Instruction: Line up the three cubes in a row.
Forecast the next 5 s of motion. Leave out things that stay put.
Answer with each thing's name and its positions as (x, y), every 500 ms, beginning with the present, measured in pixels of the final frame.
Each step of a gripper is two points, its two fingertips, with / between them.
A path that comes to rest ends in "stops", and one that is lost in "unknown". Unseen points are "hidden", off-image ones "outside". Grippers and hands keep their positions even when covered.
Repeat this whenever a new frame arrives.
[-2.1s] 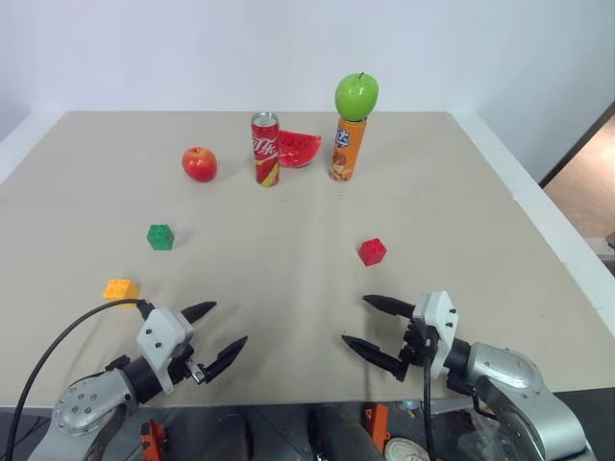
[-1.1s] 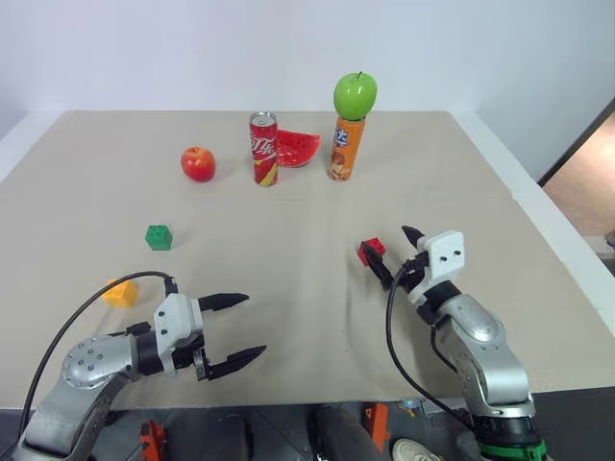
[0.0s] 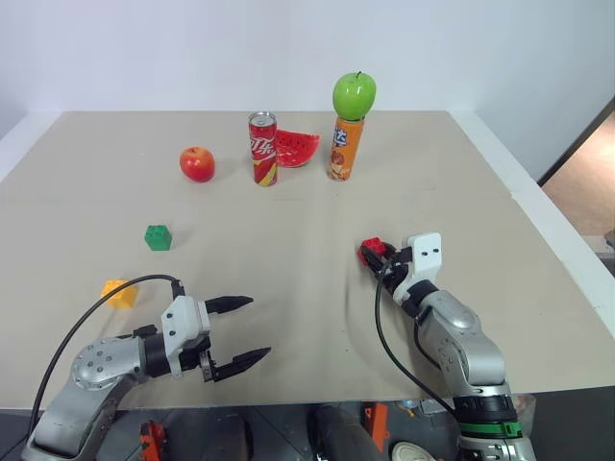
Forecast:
red cube: (372, 252) (348, 258) (317, 266) (294, 274) (299, 280) stops
left gripper: (254, 300)/(271, 348) (247, 297)/(268, 342) (240, 295)/(264, 337) (234, 293)/(261, 333) (235, 291)/(261, 332) (190, 267)/(225, 292) (104, 223)/(154, 220) (106, 229)/(153, 228) (130, 230)/(168, 230) (140, 231)/(164, 231) (141, 232)/(165, 232)
right gripper: (382, 243)/(361, 247) (353, 248)/(339, 257) (317, 254)/(311, 270) (288, 259)/(289, 282) (290, 262)/(294, 290) (296, 244)/(297, 283) (308, 219)/(302, 260) (297, 216)/(289, 260) (296, 211)/(287, 256) (300, 211)/(291, 255) (303, 214)/(294, 257)

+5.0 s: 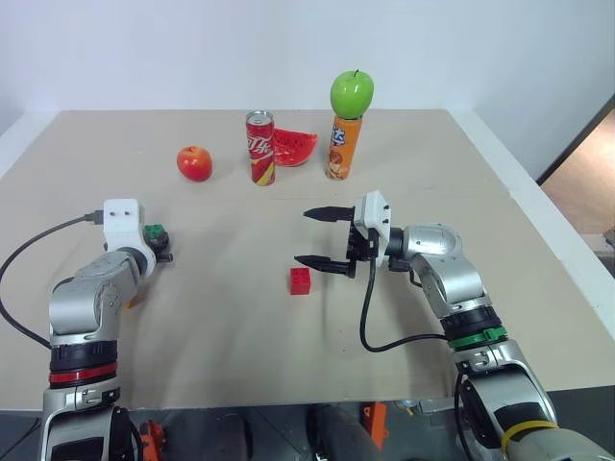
green cube: (155, 237) (194, 234) (247, 275) (256, 286) stops
yellow cube: (118, 294) (118, 294) (118, 294) hidden hidden hidden (118, 294) (118, 294) (117, 293) (133, 289) (183, 279)
left gripper: (141, 232)/(165, 232) (184, 228)/(206, 234) (247, 263)/(258, 284) (260, 273)/(265, 296) (258, 272)/(260, 302) (223, 251)/(235, 287) (148, 227)/(188, 248) (107, 269)/(155, 268) (98, 281)/(143, 277) (120, 287)/(151, 283) (171, 276)/(199, 273)
right gripper: (303, 214)/(294, 257) (305, 216)/(297, 260) (307, 218)/(303, 264) (312, 224)/(307, 270) (312, 226)/(308, 272) (312, 227)/(309, 273) (312, 227)/(311, 273) (309, 226)/(311, 272) (312, 229)/(312, 274) stops

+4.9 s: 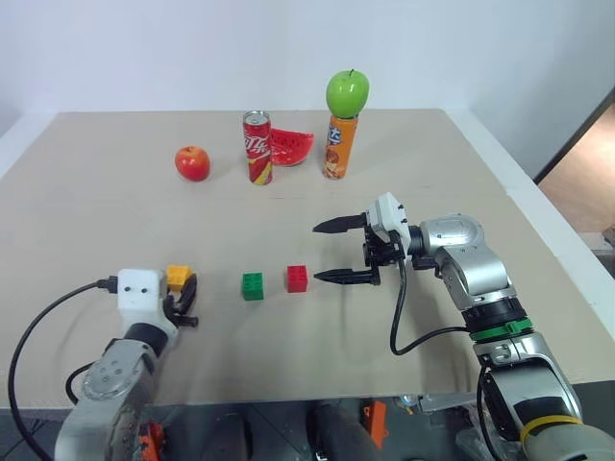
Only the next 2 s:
yellow cube: (179, 279) (198, 276) (200, 283) stops
left gripper: (167, 277)/(195, 274) (186, 274)/(213, 271) (188, 280)/(215, 278) (188, 278)/(230, 283) (178, 262)/(223, 271)

